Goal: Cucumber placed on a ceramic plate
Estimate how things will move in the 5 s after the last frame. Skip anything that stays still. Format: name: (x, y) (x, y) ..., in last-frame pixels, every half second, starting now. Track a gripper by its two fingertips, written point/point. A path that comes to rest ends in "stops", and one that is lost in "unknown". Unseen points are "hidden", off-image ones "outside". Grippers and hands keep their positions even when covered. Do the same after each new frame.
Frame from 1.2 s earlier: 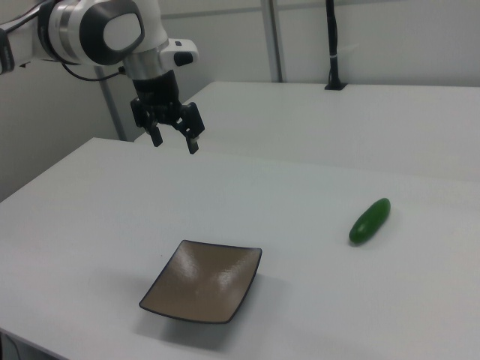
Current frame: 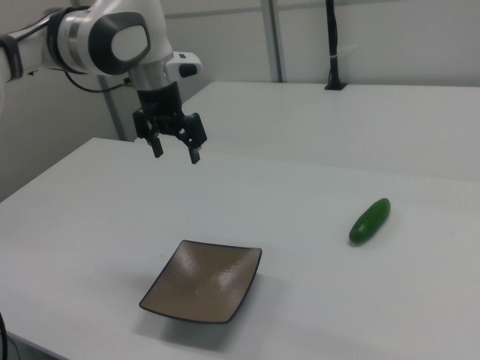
green cucumber: (371, 221) (371, 221) (371, 221) (371, 221) (371, 221) (371, 221) (371, 221) (372, 220) (364, 189) (309, 188) (245, 193)
gripper: (195, 162)/(162, 156) (240, 163)/(205, 159) (307, 160)/(273, 155) (359, 164)/(327, 157) (380, 193)/(348, 185) (390, 218)/(359, 209) (386, 227)/(362, 219) (382, 226)/(367, 222) (377, 196)/(362, 192) (323, 166)/(307, 163) (250, 183)/(234, 179)

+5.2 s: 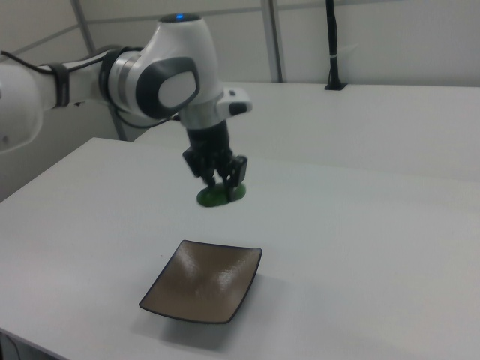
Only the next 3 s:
green cucumber: (221, 195) (205, 233) (193, 267) (203, 280) (209, 289) stops
gripper: (233, 198)/(217, 194) (210, 242)/(194, 237) (202, 272)/(186, 267) (203, 276)/(184, 271) (209, 259)/(177, 251) (190, 181)/(155, 176) (170, 143)/(138, 135)

